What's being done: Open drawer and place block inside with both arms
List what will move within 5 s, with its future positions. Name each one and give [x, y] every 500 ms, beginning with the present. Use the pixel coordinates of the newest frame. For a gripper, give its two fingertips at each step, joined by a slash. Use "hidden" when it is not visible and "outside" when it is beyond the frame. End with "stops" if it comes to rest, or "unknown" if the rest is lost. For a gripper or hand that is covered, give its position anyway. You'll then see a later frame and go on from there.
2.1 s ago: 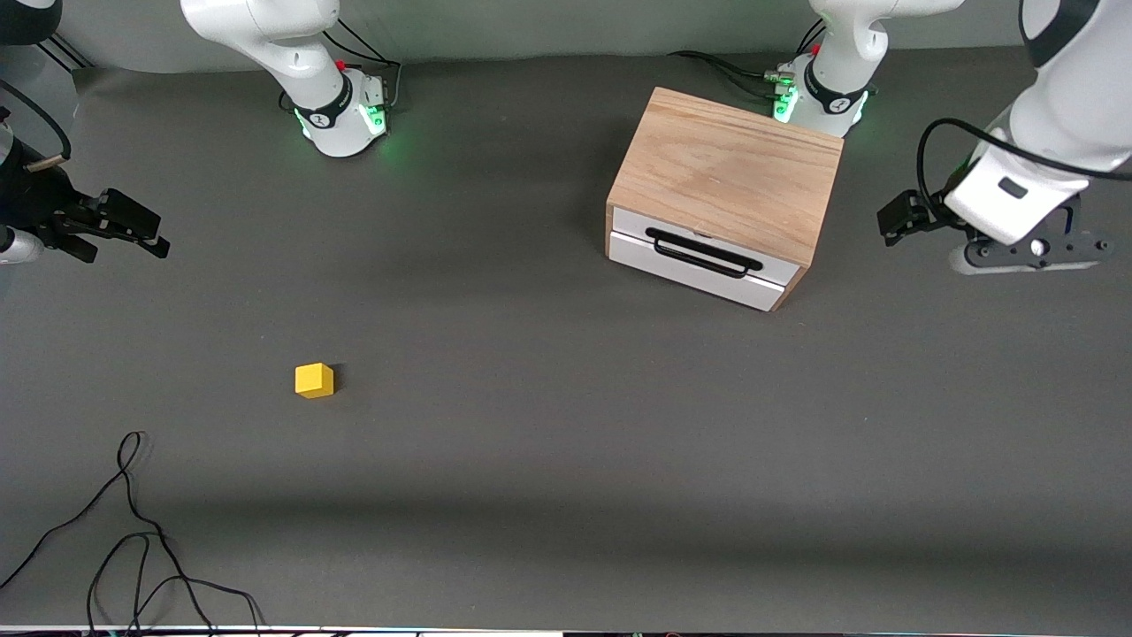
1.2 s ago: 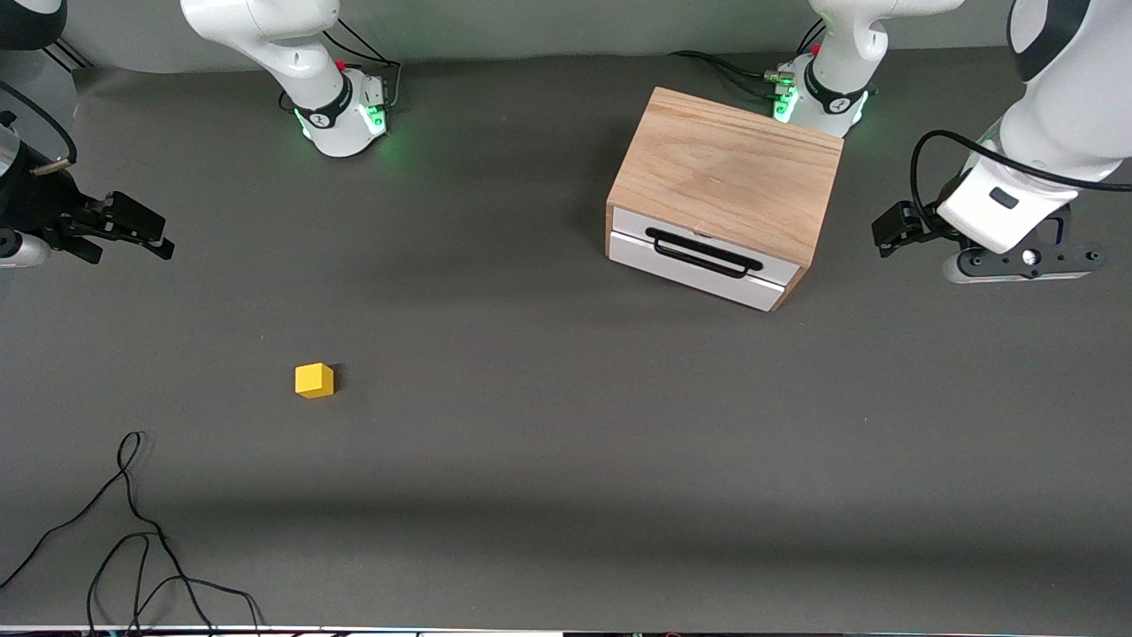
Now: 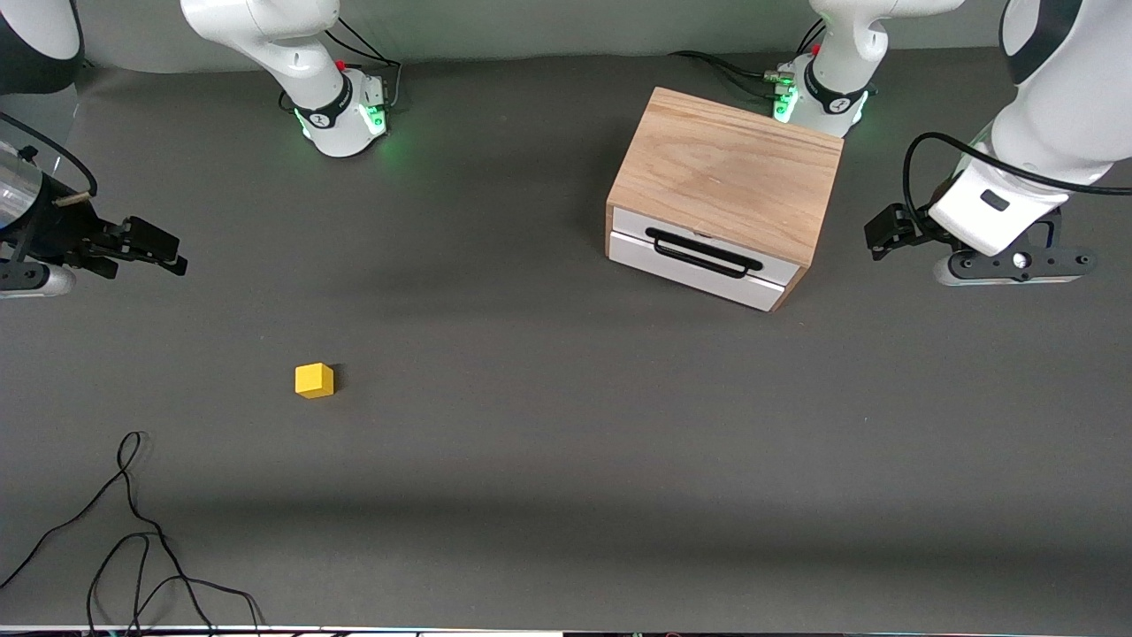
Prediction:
robot's left gripper: [878, 254]/[952, 250] [878, 254]/[952, 251] [878, 254]/[952, 251] [880, 255]/[954, 251] [878, 254]/[952, 251] [875, 254]/[949, 250] [824, 267]/[886, 244] [732, 289]/[780, 251] [712, 313]/[742, 265] [702, 304]/[727, 258] [700, 303]/[724, 260]
robot's right gripper: [119, 272]/[182, 269] [124, 287]/[186, 285] [125, 294]/[187, 292] [125, 294]/[187, 292] [126, 300]/[189, 298] [135, 306]/[196, 304] [142, 318]/[203, 316] [151, 325]/[211, 323] [165, 339]/[223, 337] [171, 347]/[230, 343] [175, 351]/[233, 347]

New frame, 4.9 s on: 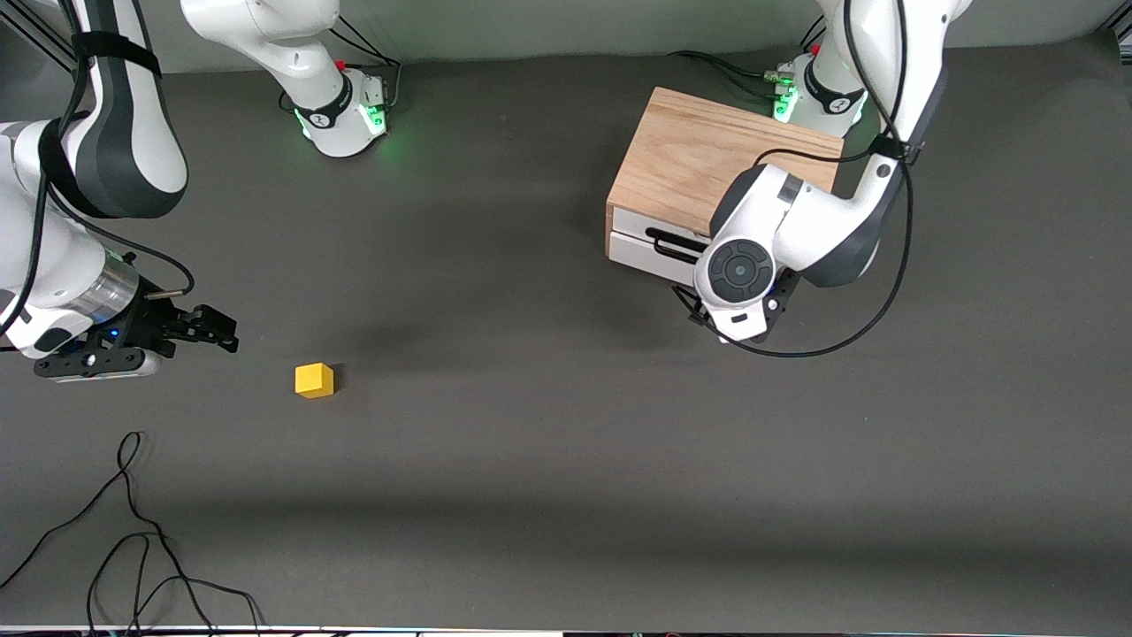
yellow block: [315, 380] [315, 380] [315, 380] [315, 380] [315, 380] [315, 380] [315, 380] [315, 380] [313, 383] [372, 360] [502, 280]
white-fronted drawer with black handle: [706, 242] [706, 243] [702, 254] [698, 263] [696, 271] stops
robot's left gripper: [701, 303]/[725, 259] [700, 293]/[716, 268] [702, 299]/[706, 292] [699, 312]/[704, 305] [702, 329]/[713, 315] [728, 337]/[770, 294] [845, 273]/[914, 247] [888, 304]/[959, 290] [878, 300]/[949, 287] [879, 297]/[951, 286] [878, 268]/[953, 267]
robot's right gripper: [175, 351]/[233, 347] [175, 351]/[233, 347] [177, 352]/[235, 347] [176, 353]/[234, 347] [205, 382]/[260, 376] [259, 393]/[309, 386] [287, 380]/[333, 373] [293, 377]/[337, 370] [299, 383]/[326, 379] [348, 360]/[379, 360] [480, 271]/[515, 276]

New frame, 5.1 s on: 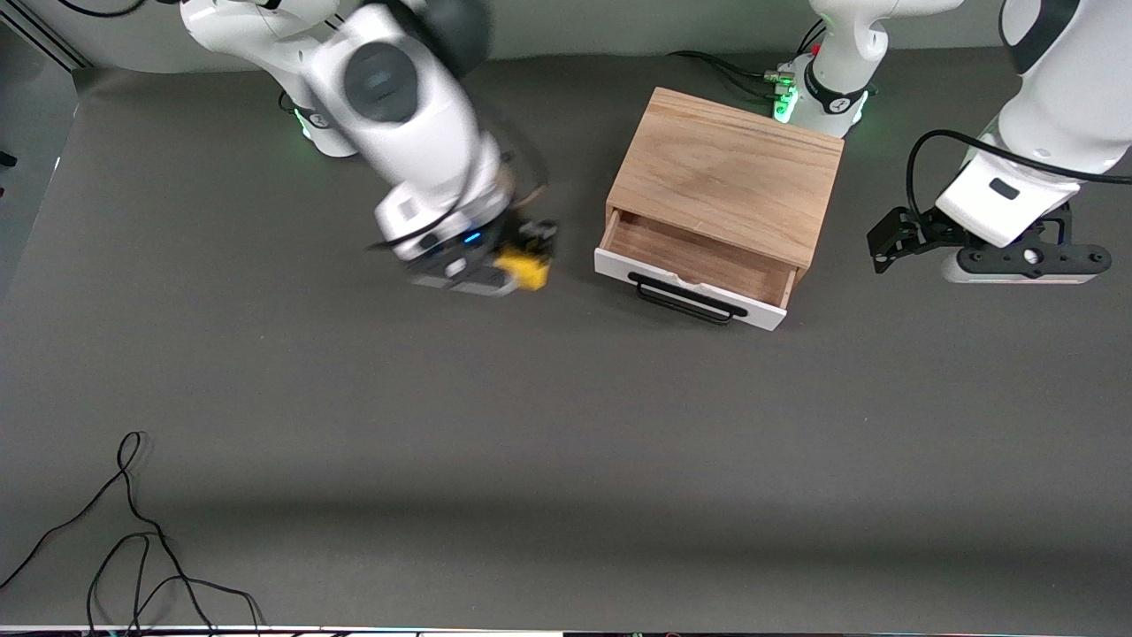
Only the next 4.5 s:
yellow block: [522, 267] [629, 252] [656, 249] [656, 248] [654, 248] hidden [651, 246] stops
robot's right gripper: [505, 256]/[540, 261] [635, 229]/[668, 232] [643, 236]/[674, 240] [643, 237]/[673, 241] [634, 240]/[677, 246] [607, 251]/[662, 262] [462, 275]/[523, 293] [265, 297]/[324, 306] [132, 266]/[193, 272] [129, 271]/[192, 274]

